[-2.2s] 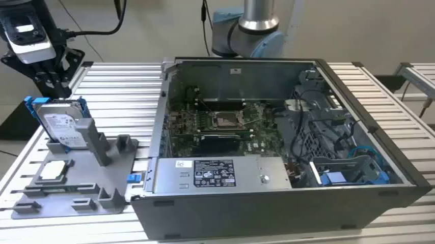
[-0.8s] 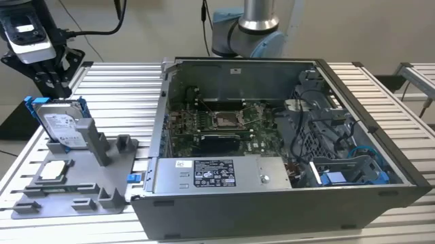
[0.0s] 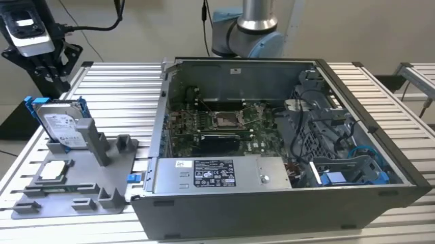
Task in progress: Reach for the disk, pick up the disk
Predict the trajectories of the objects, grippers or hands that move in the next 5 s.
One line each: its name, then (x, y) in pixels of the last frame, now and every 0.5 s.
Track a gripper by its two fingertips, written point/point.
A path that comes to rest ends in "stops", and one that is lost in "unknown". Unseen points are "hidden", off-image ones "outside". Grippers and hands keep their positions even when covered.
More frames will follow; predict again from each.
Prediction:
gripper: (64, 90)/(64, 90) (53, 90)/(53, 90) (42, 91)/(42, 91) (38, 92)/(38, 92) stops

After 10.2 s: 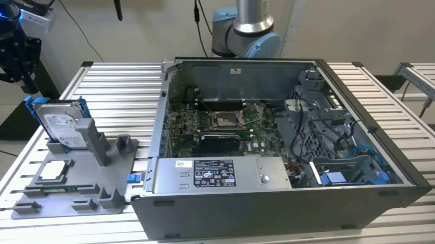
gripper: (34, 92)/(34, 92) (34, 92)/(34, 92) (34, 92)/(34, 92) (34, 92)/(34, 92) (43, 76)/(18, 101) (45, 79)/(21, 104) (49, 83)/(26, 108) (51, 86)/(29, 111) (53, 89)/(32, 114) (55, 92)/(34, 117) (57, 95)/(37, 120)

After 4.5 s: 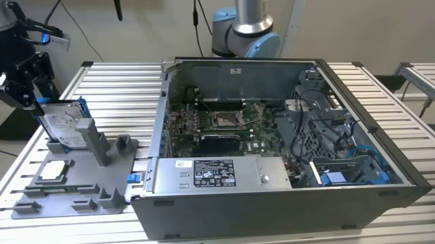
gripper: (55, 92)/(34, 117) (57, 95)/(37, 120) (59, 98)/(39, 123) (61, 101)/(42, 126) (63, 103)/(44, 128) (64, 104)/(46, 130) (65, 106)/(47, 131) (66, 107)/(48, 133) (64, 115)/(54, 129) (61, 124)/(61, 124) (61, 124)/(61, 124)

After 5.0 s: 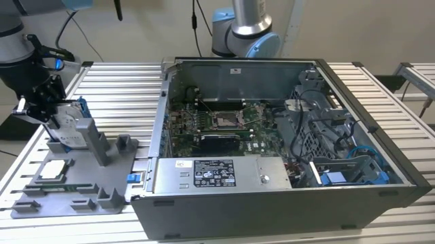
hard disk in blue caddy: (66, 125) (66, 125) (66, 124) (66, 124) (65, 122) (64, 120) (63, 118) (62, 115) (59, 111) (57, 107) (55, 102)
gripper: (61, 124)/(61, 124) (61, 124)/(61, 124) (61, 124)/(61, 124) (60, 123)/(60, 123) (59, 122)/(59, 122) (57, 119)/(57, 119) (55, 117)/(55, 117) (52, 112)/(52, 112) (49, 107)/(49, 107) (44, 102)/(44, 102) (44, 98)/(44, 98)

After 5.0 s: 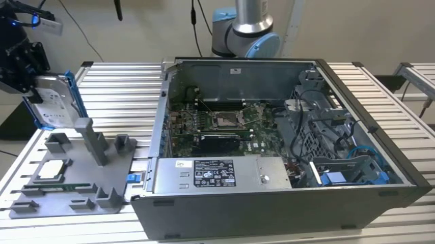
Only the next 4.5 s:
hard disk in blue caddy: (55, 102) (55, 98) (53, 92) (49, 82) (43, 72) (38, 66) (35, 64) (33, 60) (32, 56) (31, 53)
gripper: (44, 98)/(44, 98) (45, 95)/(45, 95) (42, 88)/(42, 88) (36, 79)/(36, 79) (30, 69)/(30, 69) (24, 60)/(24, 60) (21, 61)/(21, 61) (18, 57)/(18, 57) (16, 52)/(16, 52) (16, 48)/(16, 48)

